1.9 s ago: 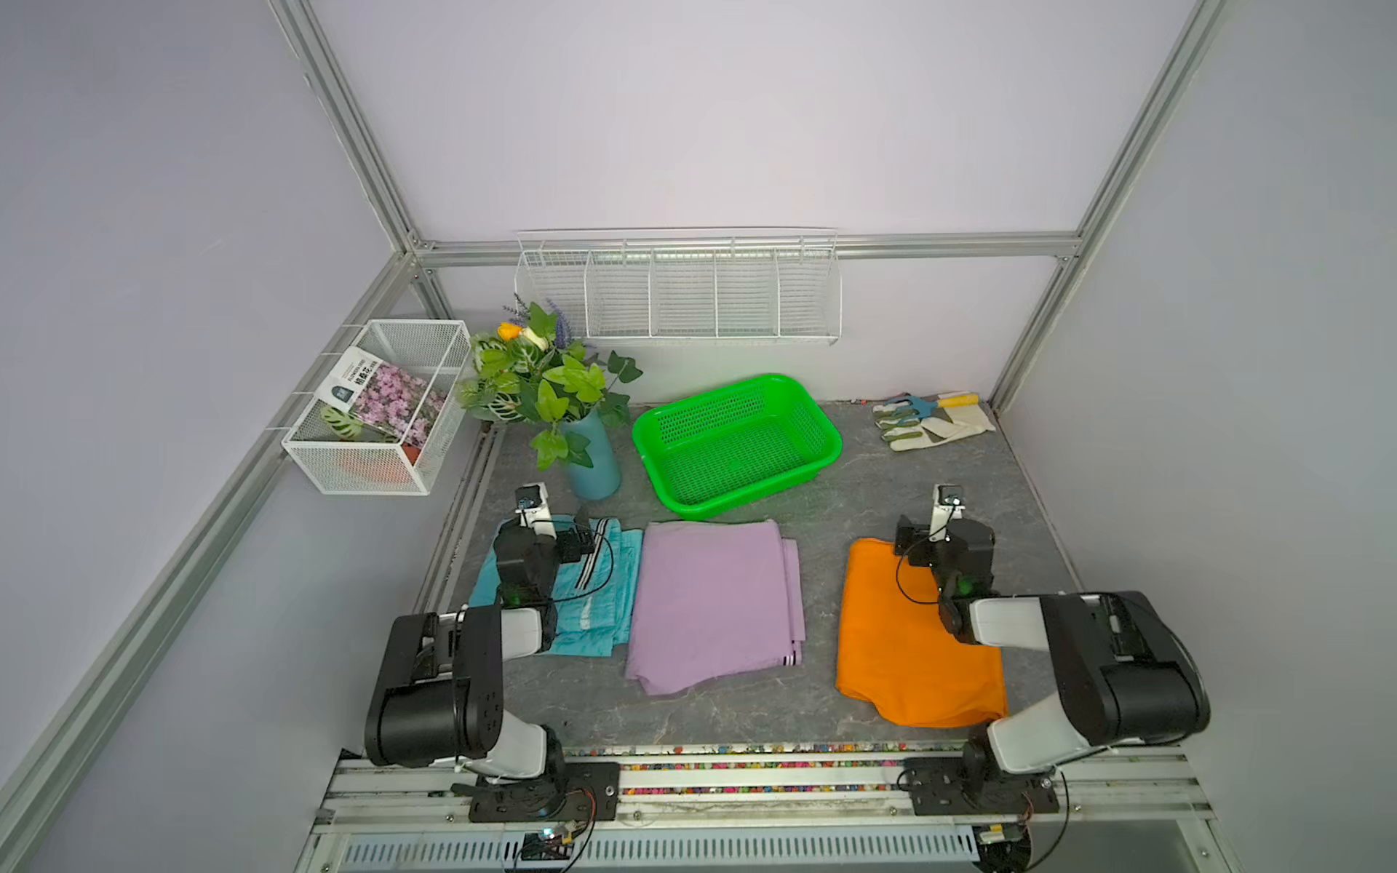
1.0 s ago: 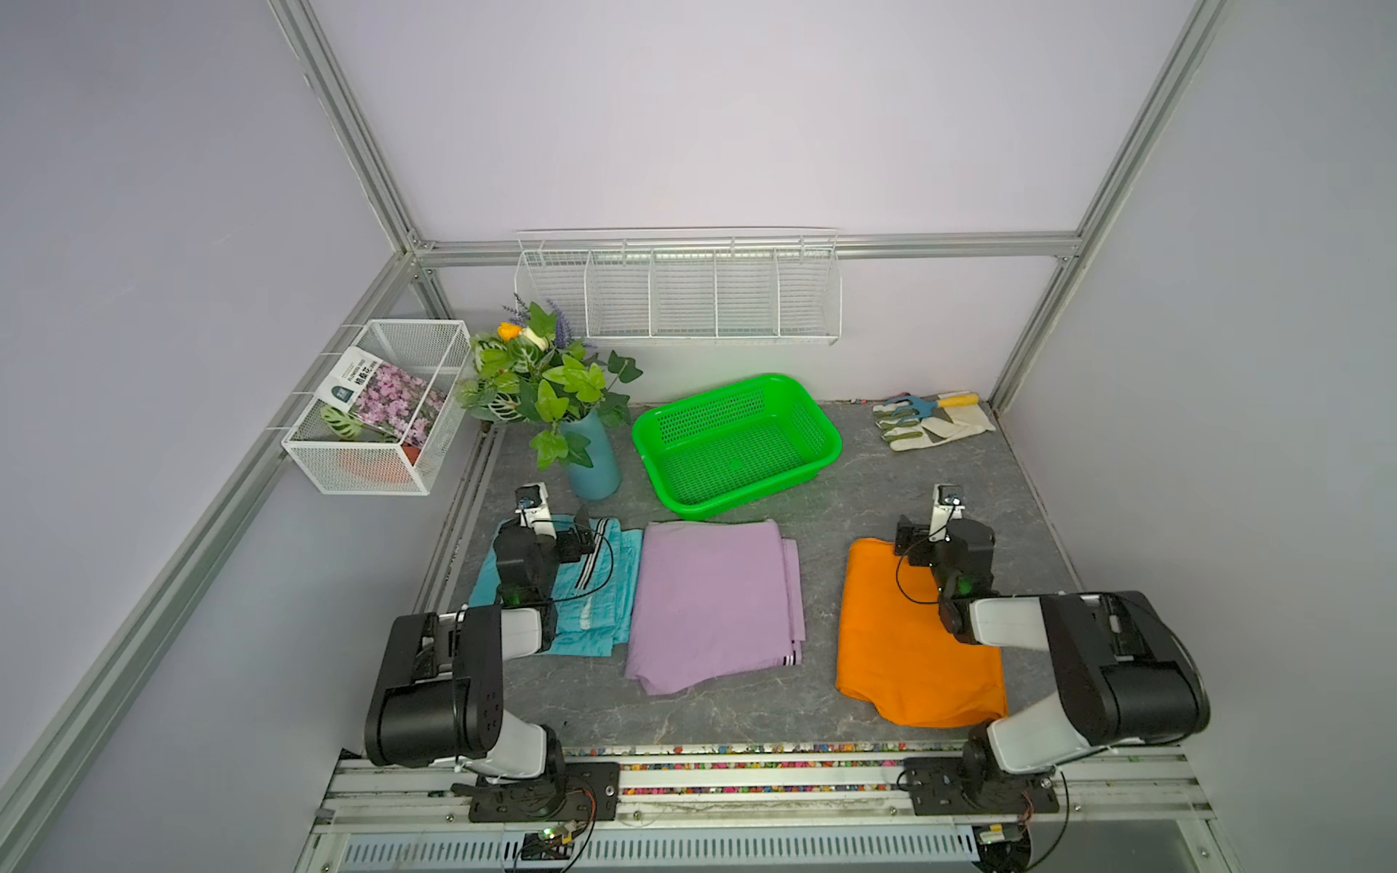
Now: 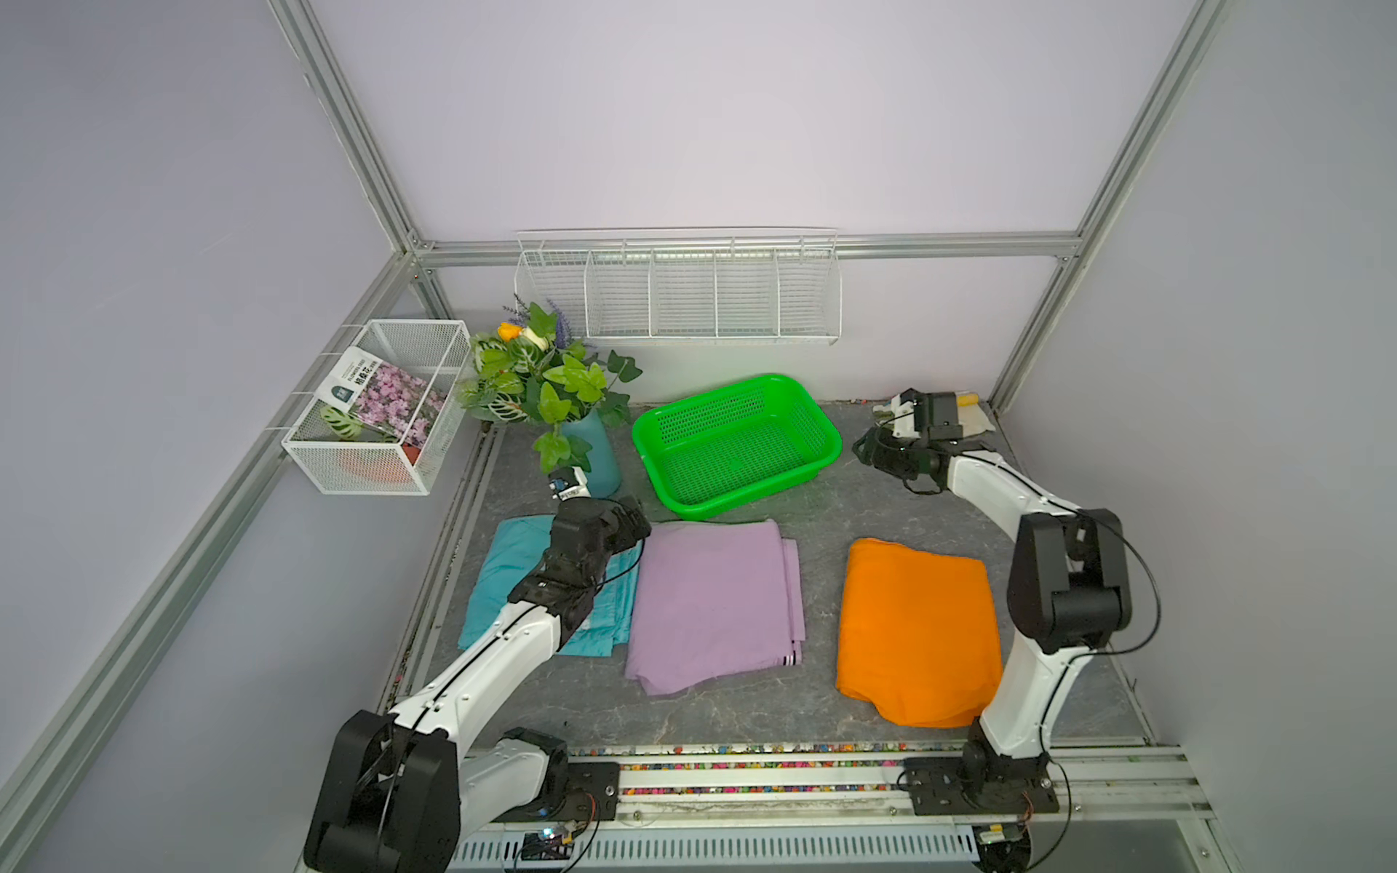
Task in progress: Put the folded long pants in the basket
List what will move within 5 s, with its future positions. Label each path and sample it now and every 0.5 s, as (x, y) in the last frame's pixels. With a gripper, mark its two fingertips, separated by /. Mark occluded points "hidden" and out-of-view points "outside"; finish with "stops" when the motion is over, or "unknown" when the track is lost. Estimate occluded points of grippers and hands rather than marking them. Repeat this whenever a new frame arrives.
green plastic basket: (736, 445) (733, 443) (731, 443) (759, 450) (786, 456) (786, 456) (786, 456) (786, 456) (785, 453) (781, 445) (779, 443)
folded orange pants: (919, 633) (919, 633) (919, 633) (919, 633) (919, 633) (919, 633) (919, 633) (919, 633) (910, 627) (887, 611) (882, 607)
robot's left gripper: (589, 519)/(637, 498) (591, 539)/(634, 512) (591, 539)/(634, 511) (612, 519)/(653, 493) (718, 499)/(756, 497) (813, 565)/(847, 576) (824, 578)/(859, 588) (836, 586)/(873, 598) (857, 588)/(861, 589) (816, 570)/(821, 570) (816, 569)/(820, 569)
robot's right gripper: (853, 447)/(874, 456) (830, 437)/(847, 449) (825, 436)/(831, 442) (869, 467)/(876, 474) (873, 479)/(901, 504) (966, 511)/(1012, 546) (992, 598)/(1032, 650) (989, 593)/(1026, 644) (988, 592)/(1022, 638) (952, 589)/(985, 632) (929, 589)/(961, 626)

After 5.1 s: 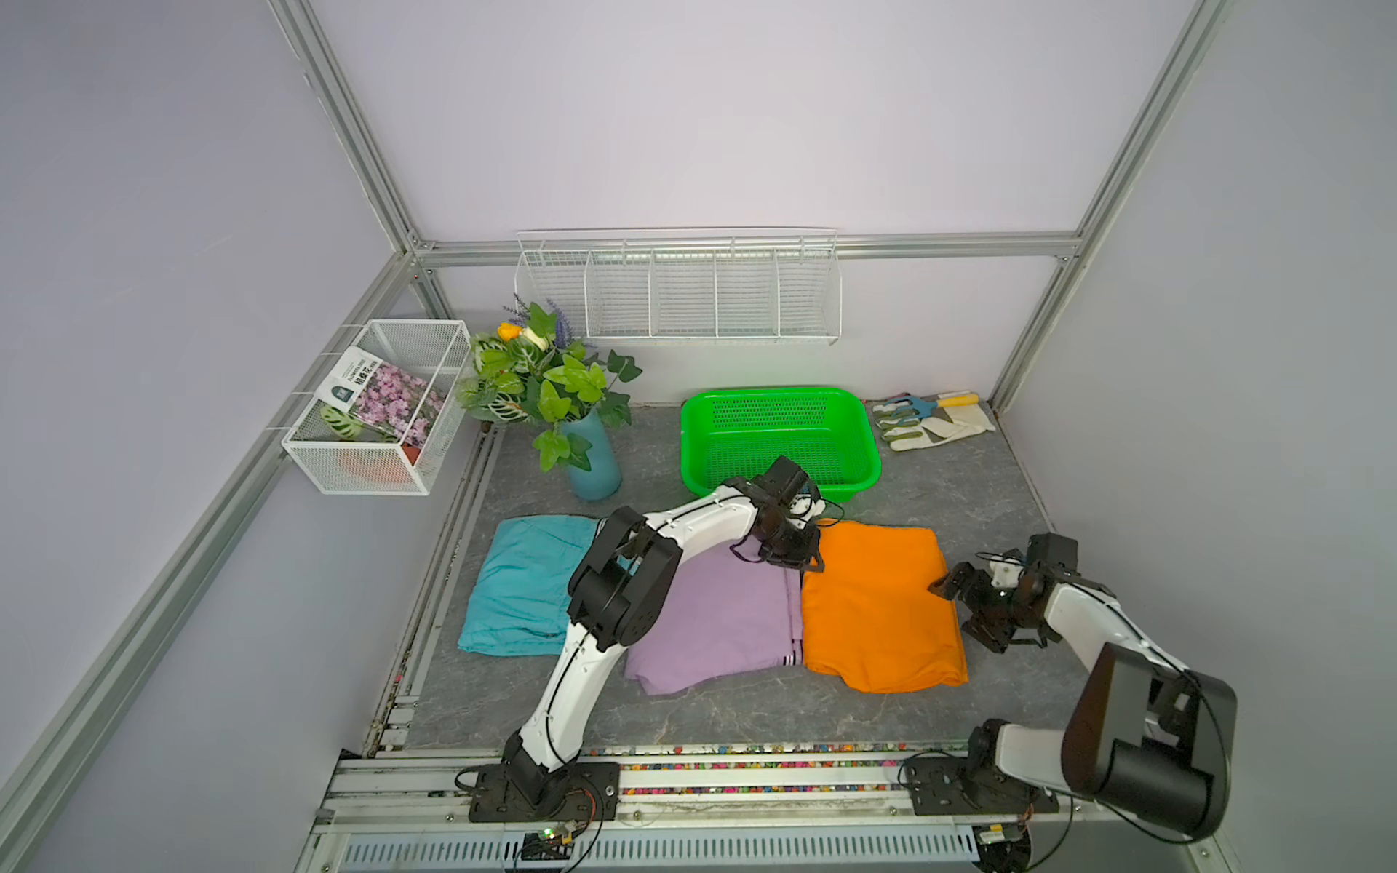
folded orange pants: (882, 607) (882, 607) (894, 606) (909, 603) (897, 593) (880, 605) (877, 606) (875, 604) (880, 594) (891, 560) (865, 484)
robot's left gripper: (816, 569)/(820, 570) (817, 570)/(822, 571) (825, 571)/(830, 572) (851, 560)/(856, 561) (853, 551)/(858, 551) (823, 561)/(828, 561) (821, 564)/(825, 564) (820, 562)/(825, 561) (833, 552)/(837, 552) (852, 518)/(857, 518) (812, 449)/(816, 448)
robot's right gripper: (930, 590)/(963, 627) (925, 598)/(941, 613) (935, 599)/(940, 604) (952, 569)/(957, 574) (940, 581)/(945, 586) (925, 599)/(931, 604) (895, 585)/(932, 607) (901, 584)/(905, 586) (907, 568)/(915, 572) (913, 533)/(921, 537) (886, 452)/(894, 457)

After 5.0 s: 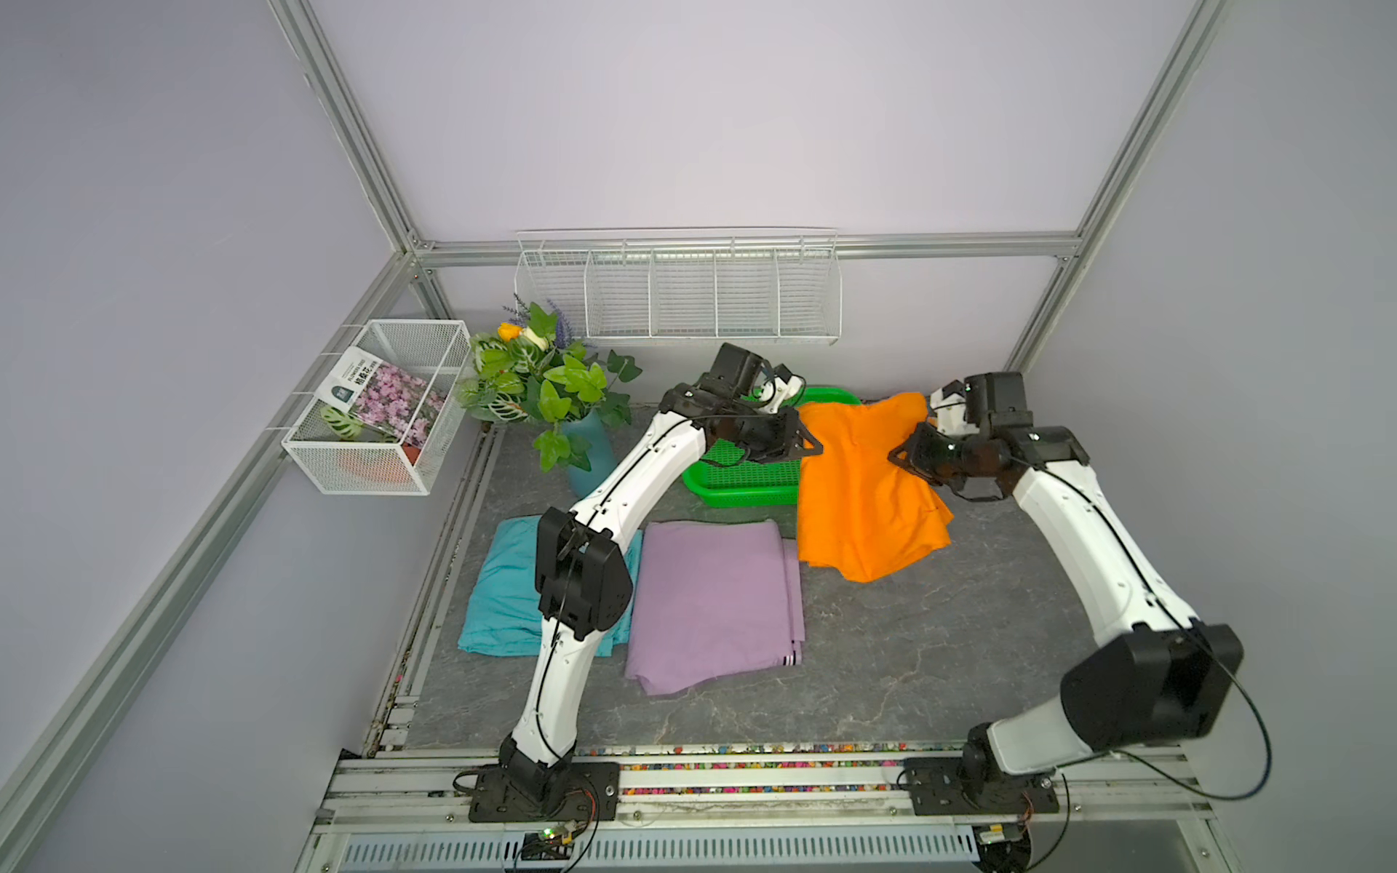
folded orange pants: (869, 487) (806, 439) (794, 434) (785, 435) stops
folded purple pants: (714, 605) (714, 605) (714, 605) (714, 605) (714, 605) (714, 605) (714, 605) (714, 605) (713, 605) (712, 605) (744, 591)
robot's left gripper: (817, 453)/(821, 451) (754, 410)/(758, 408) (741, 403)/(746, 401) (742, 413)/(746, 411) (718, 431)/(736, 425) (711, 428)/(731, 421) (723, 419)/(745, 413) (728, 469)/(750, 466) (662, 485)/(687, 478) (636, 501)/(660, 489) (641, 520)/(665, 510)
robot's right gripper: (891, 457)/(898, 461) (834, 414)/(840, 419) (819, 402)/(824, 407) (807, 423)/(813, 427) (810, 431)/(816, 435) (815, 431)/(839, 446) (835, 390)/(864, 407) (790, 528)/(832, 531) (758, 587)/(801, 589) (764, 593)/(784, 596) (803, 587)/(808, 588)

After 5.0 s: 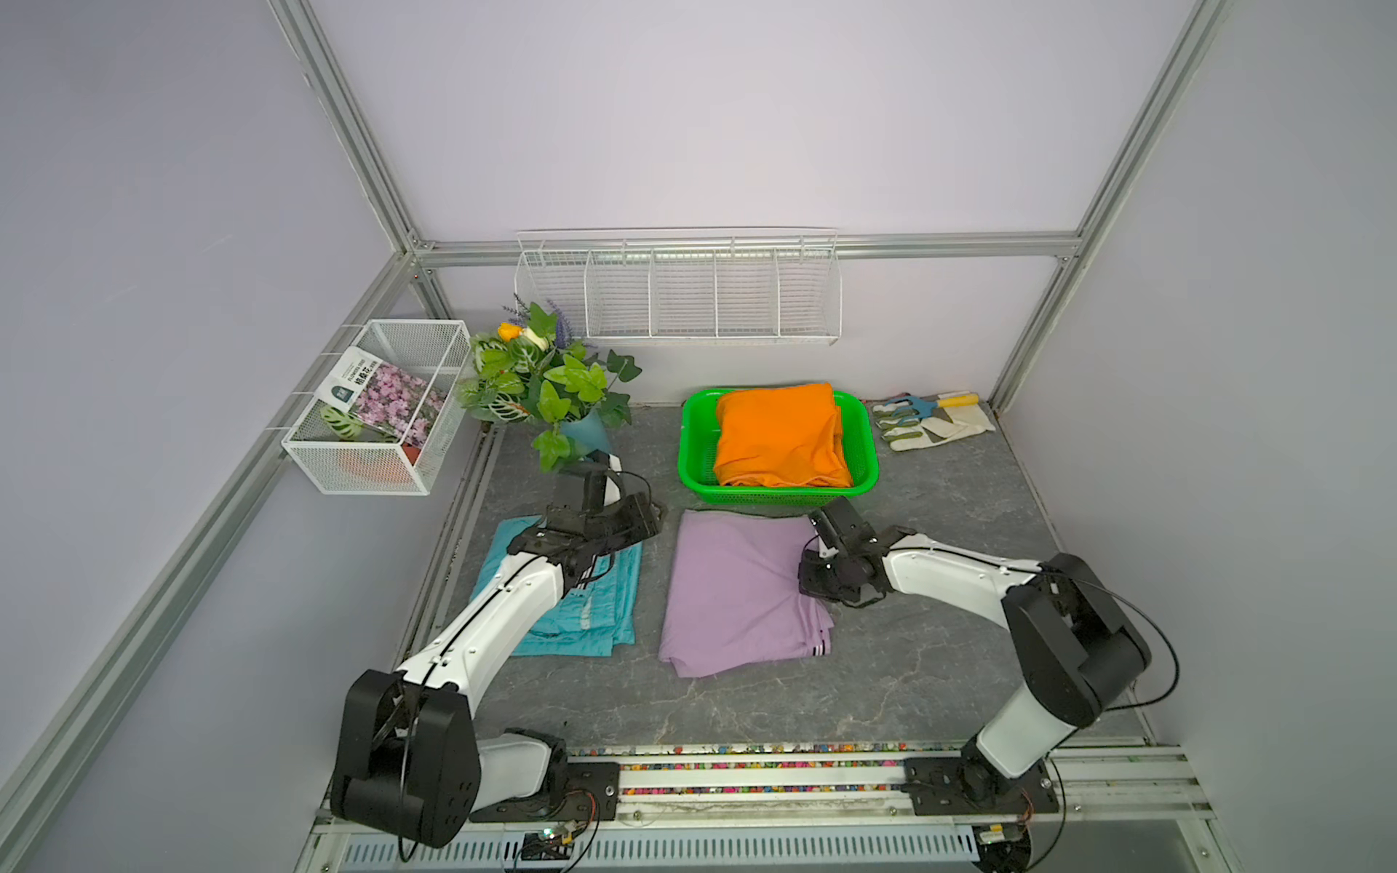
folded purple pants: (744, 591) (771, 598) (768, 598) (766, 596) (762, 594) (760, 581) (769, 548) (788, 476) (795, 436) (784, 422) (784, 421)
robot's left gripper: (641, 520)/(665, 510) (673, 586)/(695, 576) (699, 584)/(715, 577) (707, 580)/(709, 579) (707, 579)/(709, 578) (718, 548)/(721, 547) (738, 514)/(741, 513) (760, 441)/(762, 440) (757, 412)/(759, 411) (747, 390)/(748, 388) (746, 393)/(748, 392)
robot's right gripper: (803, 587)/(808, 588) (827, 592)/(832, 593) (822, 592)/(827, 593) (801, 590)/(838, 597) (806, 587)/(808, 588) (804, 571)/(809, 572) (810, 541)/(815, 542) (835, 473)/(839, 474) (840, 434)/(844, 436) (831, 407)/(834, 409) (825, 416)/(828, 418)

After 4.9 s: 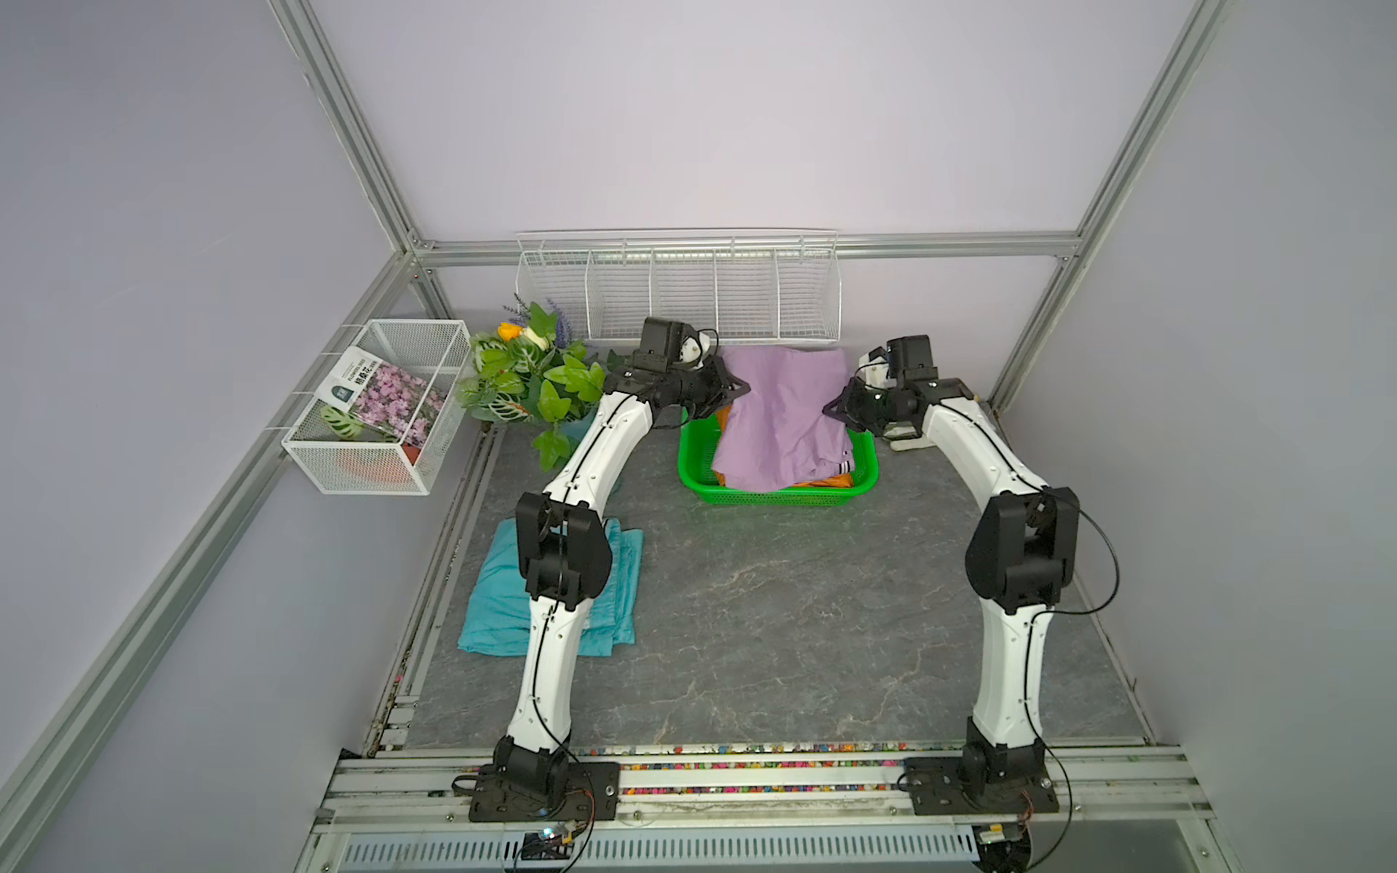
green plastic basket: (777, 445) (777, 445) (772, 447) (774, 449) (794, 464) (803, 471) stops
folded orange pants: (781, 436) (781, 436) (776, 440) (778, 444) (798, 461) (808, 469) stops
folded purple pants: (784, 419) (784, 428) (775, 432) (778, 441) (800, 461) (812, 466) stops
folded teal pants: (552, 587) (552, 587) (552, 587) (552, 587) (552, 587) (552, 587) (552, 587) (552, 587) (552, 587) (555, 586) (611, 590)
robot's left gripper: (747, 392)/(749, 390) (746, 405)/(748, 404) (725, 435)/(727, 434) (728, 442)/(731, 441) (753, 471)/(755, 470) (754, 464)/(764, 460) (753, 418)/(770, 412) (731, 442)/(751, 439) (586, 528)/(614, 517) (586, 572)/(615, 560) (654, 578)/(680, 570)
robot's right gripper: (825, 410)/(829, 413) (826, 428)/(829, 430) (818, 434)/(821, 436) (822, 452)/(826, 453) (852, 481)/(856, 483) (856, 483)/(869, 489) (861, 408)/(893, 421) (794, 460)/(829, 460) (754, 537)/(788, 531) stops

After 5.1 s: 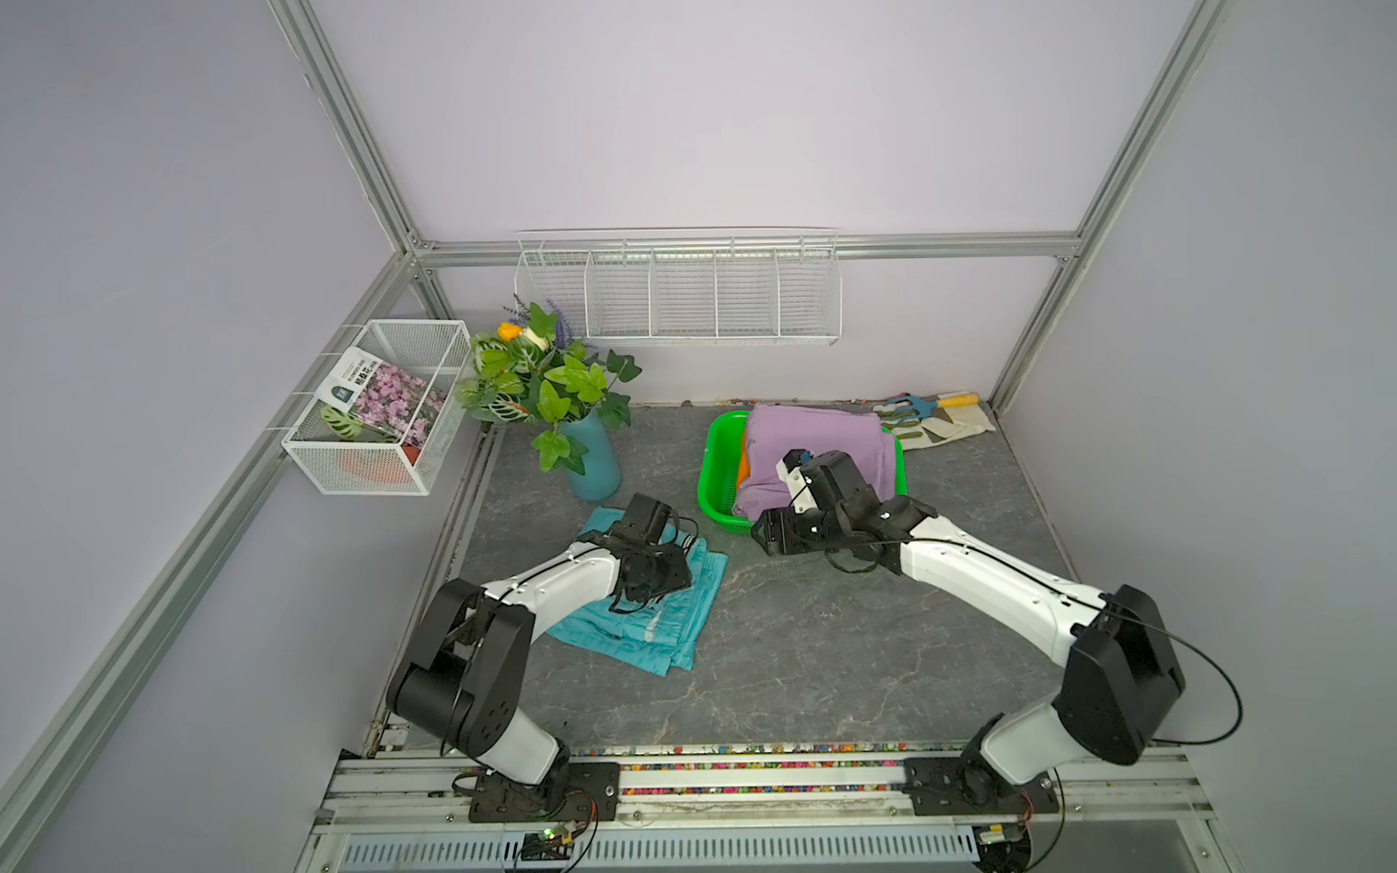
folded teal pants: (631, 591) (629, 591) (629, 591) (631, 591) (632, 592) (679, 600) (685, 602) (690, 600) (683, 576) (688, 539) (757, 464)
robot's left gripper: (663, 585)/(688, 577) (630, 516)/(655, 503) (622, 599)/(646, 586) (641, 601)/(663, 588) (634, 580)/(657, 565) (604, 574)/(629, 559) (609, 604)/(633, 589) (636, 595)/(638, 593) (637, 558)/(639, 556) (648, 510)/(650, 508) (716, 437)/(718, 435)
robot's right gripper: (752, 533)/(786, 529) (716, 584)/(755, 586) (691, 594)/(727, 603) (668, 583)/(700, 593) (686, 591)/(691, 592) (733, 597)/(738, 598) (740, 600)/(745, 600) (744, 600)/(748, 600) (728, 573)/(733, 573) (728, 536)/(733, 536) (791, 462)/(795, 464)

